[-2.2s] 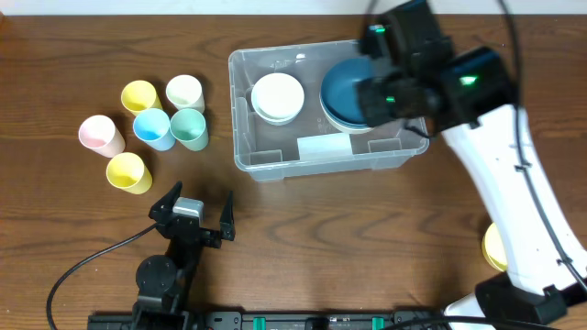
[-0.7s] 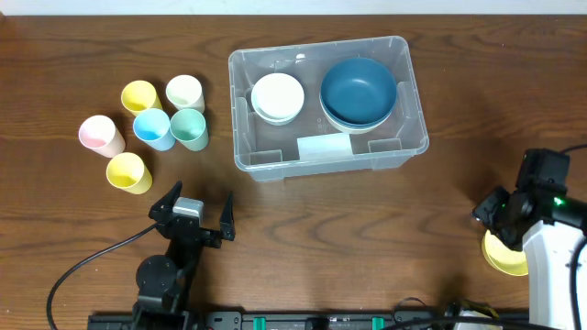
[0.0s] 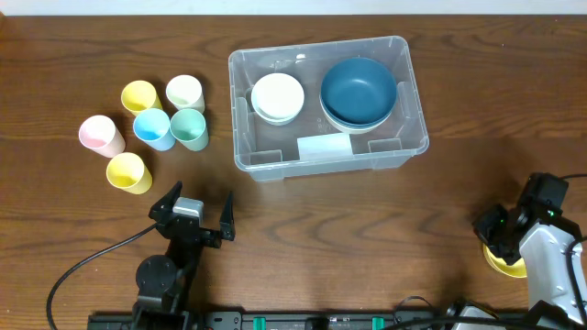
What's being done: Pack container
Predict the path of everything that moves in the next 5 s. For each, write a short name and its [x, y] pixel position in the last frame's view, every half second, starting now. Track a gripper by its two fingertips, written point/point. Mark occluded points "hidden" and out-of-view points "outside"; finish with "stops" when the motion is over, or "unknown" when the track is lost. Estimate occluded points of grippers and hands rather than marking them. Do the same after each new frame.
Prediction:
yellow bowl: [512, 248] [509, 243] [541, 109] [375, 59] hidden [277, 95] stops
robot's left gripper: [184, 181]/[231, 192] [184, 181]/[231, 192] [184, 181]/[231, 192] [184, 181]/[231, 192] [184, 181]/[231, 192] [184, 181]/[231, 192] [184, 181]/[231, 192] [184, 181]/[231, 192] [184, 181]/[231, 192] [182, 181]/[230, 191] [157, 168]/[211, 173]
robot's right gripper: [483, 232]/[488, 238] [492, 219]/[492, 219] [524, 98]/[524, 98] [352, 39]/[352, 39] [267, 86]/[267, 86] [265, 97]/[265, 97] [255, 119]/[281, 98] [307, 81]/[358, 56] [493, 80]/[554, 99] [520, 96]/[571, 122] [515, 99]/[565, 125]

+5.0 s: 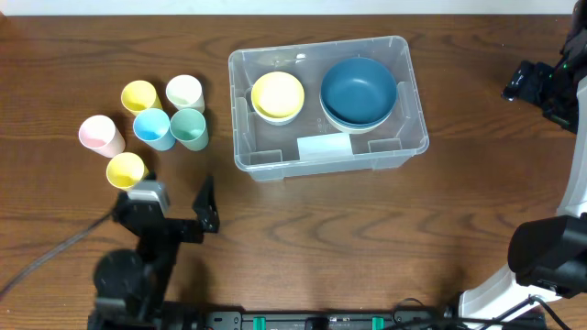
robot's left gripper: [157, 168]/[211, 173] [179, 123]/[230, 123] [179, 121]/[227, 118] [187, 125]/[229, 122] [190, 122]/[228, 120] [205, 134]/[220, 134] [206, 129]/[207, 129] [194, 115]/[195, 115] [270, 120]/[271, 121] [327, 137]/[328, 138] [334, 152]/[335, 152]

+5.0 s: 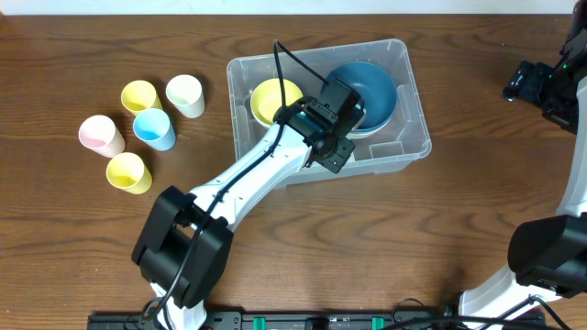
robot's left gripper: [334, 152]/[335, 152] [327, 149]/[340, 158] [316, 122]/[337, 138] [264, 174]/[293, 186] [252, 211]/[281, 218] [261, 211]/[288, 214] [259, 200]/[285, 201] [251, 187]/[278, 188] [249, 178]/[276, 179] [243, 181]/[270, 181] [195, 121]/[230, 117]

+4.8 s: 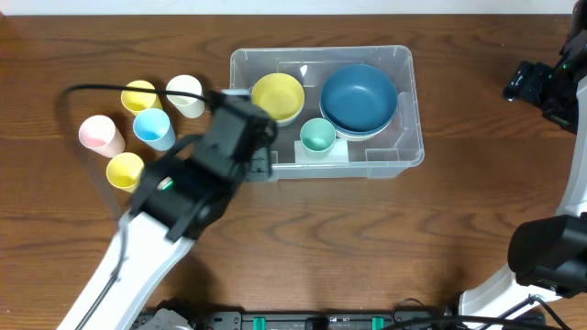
robot's left gripper: [228, 140]/[261, 141] [155, 91]/[189, 79] [165, 98]/[198, 90] [172, 94]/[210, 94] [175, 91]/[213, 93] [190, 104]/[207, 106] [197, 99]/[198, 100] [200, 60]/[201, 60] [325, 115]/[325, 116] [331, 146]/[332, 147] [325, 142]/[325, 143]

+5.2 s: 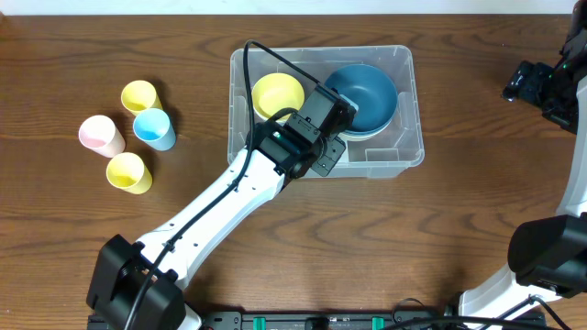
robot's left gripper: [324, 141]/[325, 142] [318, 130]/[336, 144] [308, 122]/[336, 143] [137, 85]/[180, 82] [157, 122]/[190, 117] [159, 120]/[193, 117] [173, 127]/[186, 127] [180, 132]/[180, 131] [196, 121]/[197, 121] [219, 84]/[221, 84] [302, 106]/[304, 106]

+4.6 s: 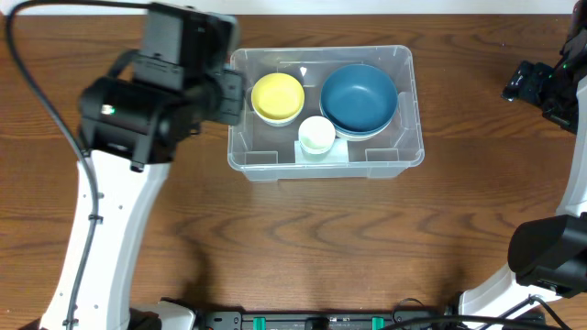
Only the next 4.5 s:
robot's left gripper: [238, 83]/[240, 83] [309, 112]/[310, 112] [321, 123]/[321, 123] [326, 131]/[327, 132] [318, 124]/[336, 138] [257, 100]/[287, 113] [164, 113]/[198, 110] [142, 85]/[178, 82] [146, 92]/[178, 91] [164, 103]/[165, 103]

